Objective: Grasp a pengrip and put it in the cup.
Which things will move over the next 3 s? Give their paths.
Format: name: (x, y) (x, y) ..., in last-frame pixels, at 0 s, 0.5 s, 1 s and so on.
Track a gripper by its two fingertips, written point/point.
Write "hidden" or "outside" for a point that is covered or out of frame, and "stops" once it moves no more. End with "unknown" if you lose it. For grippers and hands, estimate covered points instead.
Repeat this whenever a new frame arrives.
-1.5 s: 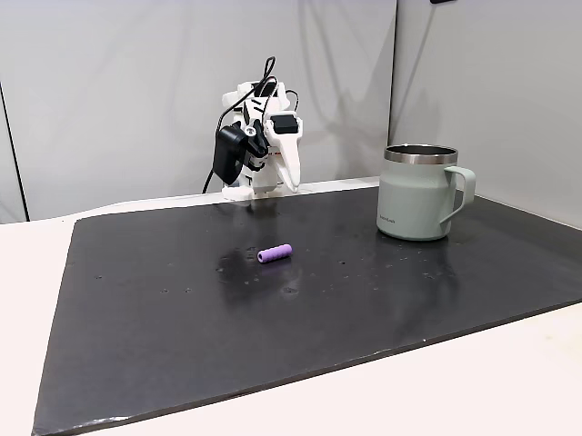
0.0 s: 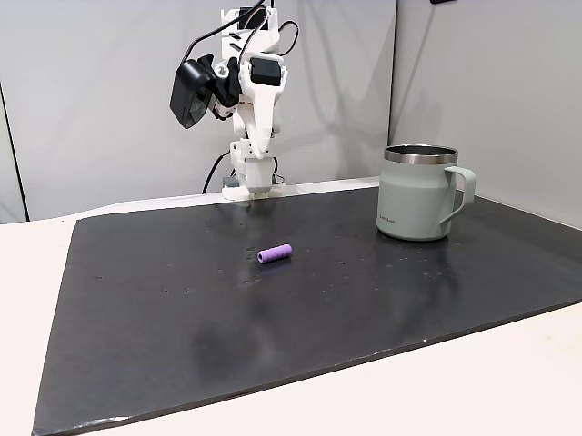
purple pen grip: (275, 253) (275, 253) (275, 253) (275, 253) (293, 191) (357, 133) (403, 116)
white robot gripper: (263, 155)/(260, 156) (268, 197)/(260, 193) (273, 239)/(261, 230) (277, 262)/(268, 252) (296, 196)/(287, 189) (363, 136)/(349, 133) (411, 119)/(395, 116)

